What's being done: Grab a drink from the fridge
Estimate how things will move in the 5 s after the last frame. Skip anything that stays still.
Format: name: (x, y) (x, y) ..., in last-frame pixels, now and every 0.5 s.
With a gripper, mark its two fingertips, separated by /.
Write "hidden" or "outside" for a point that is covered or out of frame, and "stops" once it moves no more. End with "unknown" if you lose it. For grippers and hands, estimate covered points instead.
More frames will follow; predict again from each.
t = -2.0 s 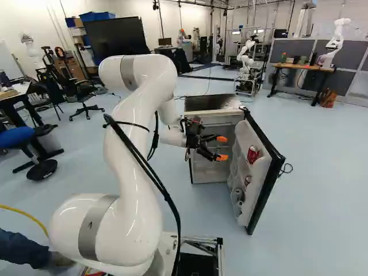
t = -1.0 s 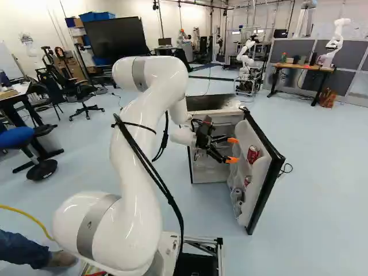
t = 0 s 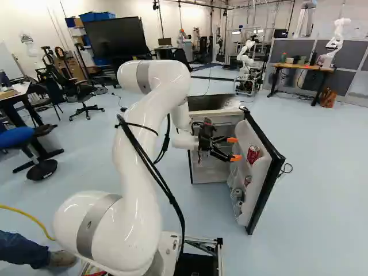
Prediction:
red soda can: (253, 155) (253, 155) (253, 155) (253, 155) (253, 155) (254, 155) (254, 155) (253, 153) (249, 153) (242, 152) (233, 147)
black gripper with orange fingertips: (237, 140)/(241, 158) (237, 141)/(242, 158) (242, 142)/(247, 159) (247, 142)/(251, 160) (251, 143)/(254, 161) (256, 148)/(257, 157) (257, 150)/(258, 156) (257, 147)/(259, 154) (254, 146)/(256, 154) (246, 146)/(248, 153) (238, 141)/(240, 149)

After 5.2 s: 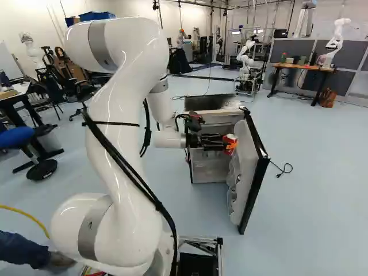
red soda can: (230, 144) (219, 135) (215, 122) (210, 109) (206, 96) (200, 93) (193, 91) (194, 95) (194, 99) (196, 102) (197, 103)
black gripper with orange fingertips: (235, 139)/(236, 146) (224, 130)/(227, 136) (218, 117)/(222, 122) (212, 103)/(217, 108) (206, 90)/(212, 94) (198, 88)/(205, 91) (190, 86)/(198, 89) (190, 91)/(199, 93) (190, 95)/(199, 97) (192, 98)/(201, 100) (192, 99)/(204, 101)

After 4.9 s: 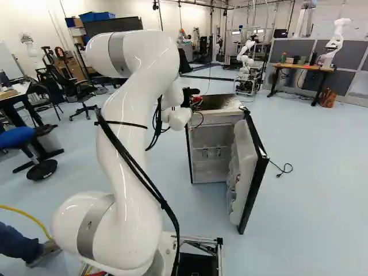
black gripper with orange fingertips: (193, 99)/(202, 101) (187, 98)/(208, 101) (189, 96)/(211, 98) (194, 93)/(217, 96) (204, 91)/(227, 96) (214, 90)/(237, 99) (225, 93)/(247, 104) (234, 95)/(257, 109) (241, 98)/(266, 114) (246, 102)/(273, 120) (251, 109)/(277, 130)

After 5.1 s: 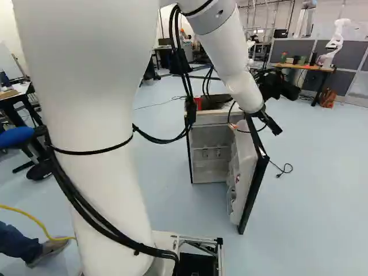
black mini fridge door: (247, 171) (247, 171) (247, 171) (247, 171) (247, 171) (247, 171) (247, 171) (245, 171) (242, 171) (239, 171) (235, 170)
black gripper with orange fingertips: (252, 110)/(278, 132) (258, 118)/(286, 140) (265, 127)/(293, 151) (268, 136)/(293, 160) (268, 139)/(292, 164) (267, 141)/(290, 166) (265, 142)/(289, 166) (263, 142)/(286, 166) (260, 142)/(283, 167) (257, 143)/(279, 167) (253, 143)/(275, 168)

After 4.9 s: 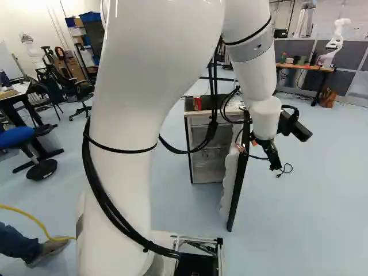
black mini fridge door: (236, 170) (232, 169) (230, 169) (228, 168) (226, 167) (224, 166) (223, 165) (223, 164) (222, 163) (221, 162) (220, 159)
black gripper with orange fingertips: (254, 143)/(276, 168) (250, 143)/(271, 168) (245, 144)/(265, 168) (240, 145)/(260, 169) (235, 145)/(255, 169) (229, 146)/(250, 169) (223, 147)/(243, 169) (216, 147)/(236, 169) (210, 147)/(231, 167) (205, 145)/(227, 163) (199, 140)/(221, 156)

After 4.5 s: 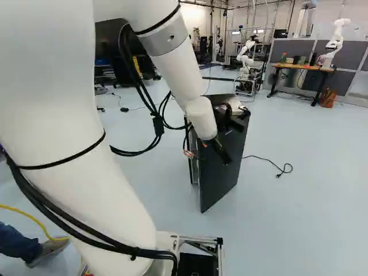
black mini fridge door: (221, 162) (220, 159) (219, 157) (218, 156) (218, 155) (217, 154) (217, 154) (217, 152) stops
black gripper with orange fingertips: (205, 145)/(227, 163) (199, 140)/(221, 156) (194, 136)/(216, 149) (191, 132)/(213, 143) (191, 130)/(213, 140) (191, 128)/(213, 137) (193, 127)/(213, 136) (191, 124)/(212, 133) (190, 123)/(210, 132) (187, 122)/(208, 131) (186, 121)/(205, 129)

